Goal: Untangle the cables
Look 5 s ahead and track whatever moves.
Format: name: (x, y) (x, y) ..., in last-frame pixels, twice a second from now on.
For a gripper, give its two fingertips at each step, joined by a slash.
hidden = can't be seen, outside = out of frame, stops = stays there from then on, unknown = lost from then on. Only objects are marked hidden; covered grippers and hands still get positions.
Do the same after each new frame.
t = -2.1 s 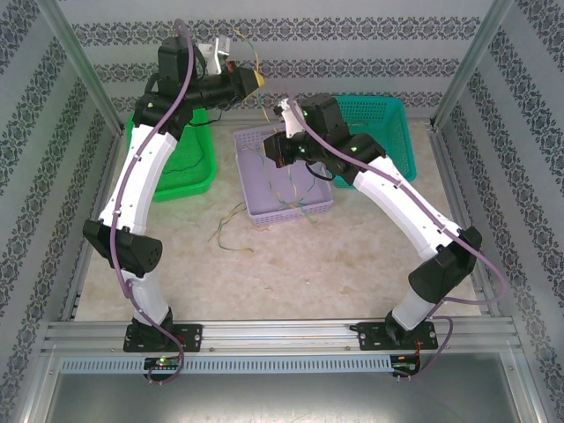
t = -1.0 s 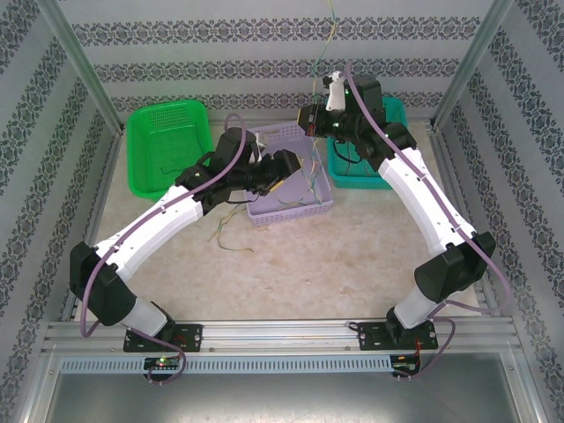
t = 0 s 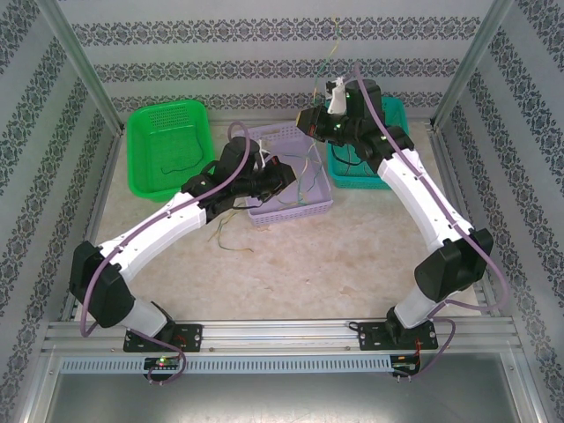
yellow-green cable: (315, 106) (316, 99) (319, 98) (332, 99) (345, 100) (365, 70) (337, 86) (323, 89) (305, 109) (285, 137) (266, 166)
robot's left gripper: (295, 177)/(296, 176) (298, 194)/(298, 194) (299, 196)/(299, 195) (297, 194)/(297, 194) (289, 193)/(289, 192) (258, 190)/(263, 171) (258, 179)/(257, 150) (286, 171)/(284, 147) (271, 153)/(271, 152) (270, 173)/(270, 173) (264, 186)/(265, 185)
robot's right gripper: (297, 121)/(298, 121) (296, 100)/(297, 100) (294, 91)/(294, 91) (321, 74)/(322, 75) (336, 71)/(337, 71) (343, 65)/(344, 66) (316, 90)/(317, 90) (297, 105)/(299, 105) (288, 140)/(289, 140) (278, 181)/(279, 181) (274, 194)/(283, 198)

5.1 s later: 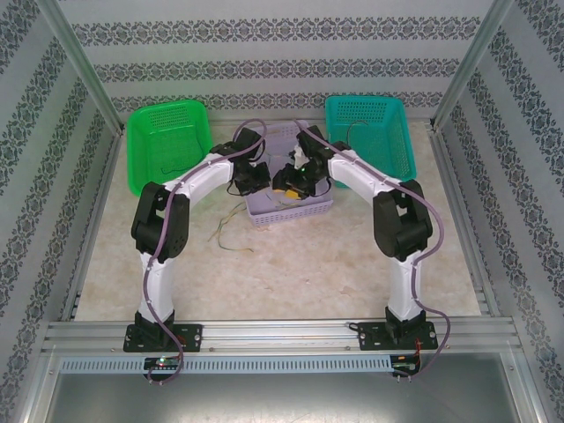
purple plastic basket: (282, 173) (282, 173) (282, 173) (282, 173) (282, 173) (282, 174) (285, 177) (292, 180) stops
yellow-green cable: (292, 174) (292, 174) (292, 174) (292, 174) (292, 174) (292, 176) (295, 179) (300, 184) stops
robot's left gripper: (263, 187)/(263, 187) (257, 186)/(267, 181) (249, 163)/(264, 156) (230, 174)/(244, 167) (221, 199)/(235, 191) (222, 202)/(230, 197) (236, 196)/(241, 193) (239, 188)/(245, 185) (223, 173)/(233, 166) (213, 189)/(220, 184) (203, 194)/(210, 189)
robot's right gripper: (276, 190)/(287, 195) (294, 164)/(308, 169) (316, 162)/(329, 166) (311, 179)/(323, 183) (308, 175)/(319, 178) (308, 175)/(313, 176) (300, 176)/(301, 176) (298, 181)/(299, 181) (299, 171)/(312, 173) (287, 161)/(301, 161) (238, 174)/(252, 170)

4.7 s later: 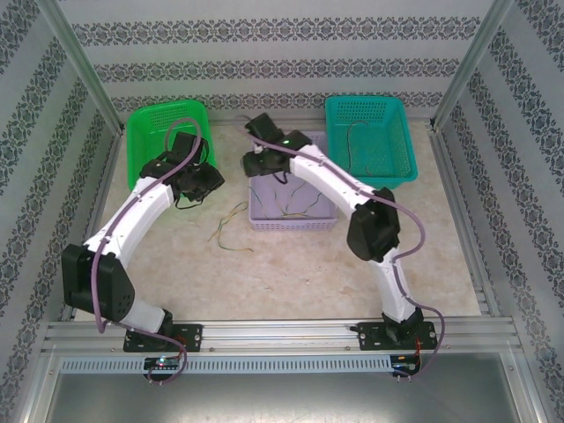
yellow-green cable: (228, 227) (228, 227) (228, 227) (228, 227) (228, 227) (228, 227) (228, 227) (226, 228) (229, 225) (244, 214) (260, 225)
robot's left gripper: (211, 188)/(218, 182) (201, 201)/(209, 195) (201, 201)/(208, 195) (202, 202)/(209, 196) (202, 202)/(209, 196) (201, 212)/(211, 203) (214, 248)/(225, 239) (216, 251)/(224, 246) (213, 222)/(213, 222) (229, 220)/(229, 220) (240, 219)/(240, 219)
robot's right gripper: (253, 167)/(269, 164) (242, 176)/(254, 173) (248, 172)/(249, 172) (259, 167)/(260, 167) (258, 170)/(258, 170) (255, 168)/(267, 170) (274, 167)/(289, 167) (278, 190)/(293, 189) (272, 187)/(287, 185) (269, 167)/(283, 165) (256, 209)/(266, 206)

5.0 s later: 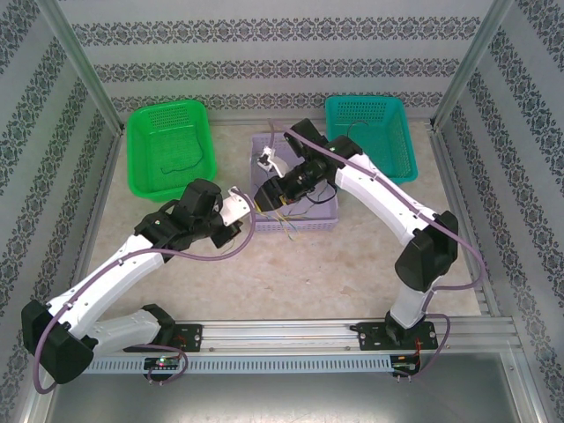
yellow-green cable: (260, 225) (261, 226) (268, 209) (267, 213) (265, 218) (265, 220) (303, 191) (321, 175) (313, 160) (303, 162) (295, 175)
robot's left gripper: (240, 219)/(240, 219) (244, 220)/(244, 220) (252, 205)/(252, 205) (252, 215)/(252, 215) (251, 215)/(251, 215) (252, 215)/(252, 216) (258, 224)/(258, 224) (286, 225)/(286, 225) (285, 203)/(285, 203) (285, 187)/(285, 187) (275, 181)/(284, 190)
robot's right gripper: (256, 209)/(266, 206) (252, 217)/(257, 215) (264, 194)/(265, 194) (270, 180)/(270, 180) (263, 194)/(274, 191) (265, 200)/(268, 199) (347, 140)/(347, 140) (367, 117)/(367, 117) (352, 91)/(352, 91) (324, 96)/(324, 96) (306, 124)/(306, 124)

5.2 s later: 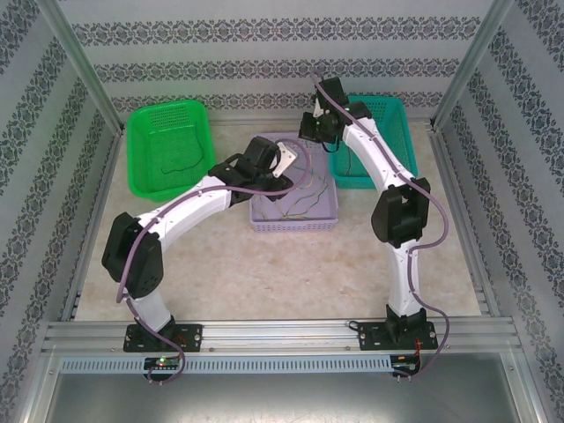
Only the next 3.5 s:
yellow-green cable: (292, 180) (292, 189) (294, 196) stops
robot's left gripper: (274, 174)/(286, 184) (271, 171)/(285, 175) (268, 174)/(282, 177) (267, 177)/(280, 179) (264, 175)/(278, 177) (196, 179)/(227, 169) (149, 223)/(184, 216) (160, 209)/(190, 206)
robot's right gripper: (305, 134)/(305, 135) (303, 164)/(304, 164) (299, 169)/(311, 167) (302, 163)/(319, 159) (304, 148)/(324, 143) (327, 146)/(362, 145) (382, 217)/(416, 221) (372, 197)/(402, 201)

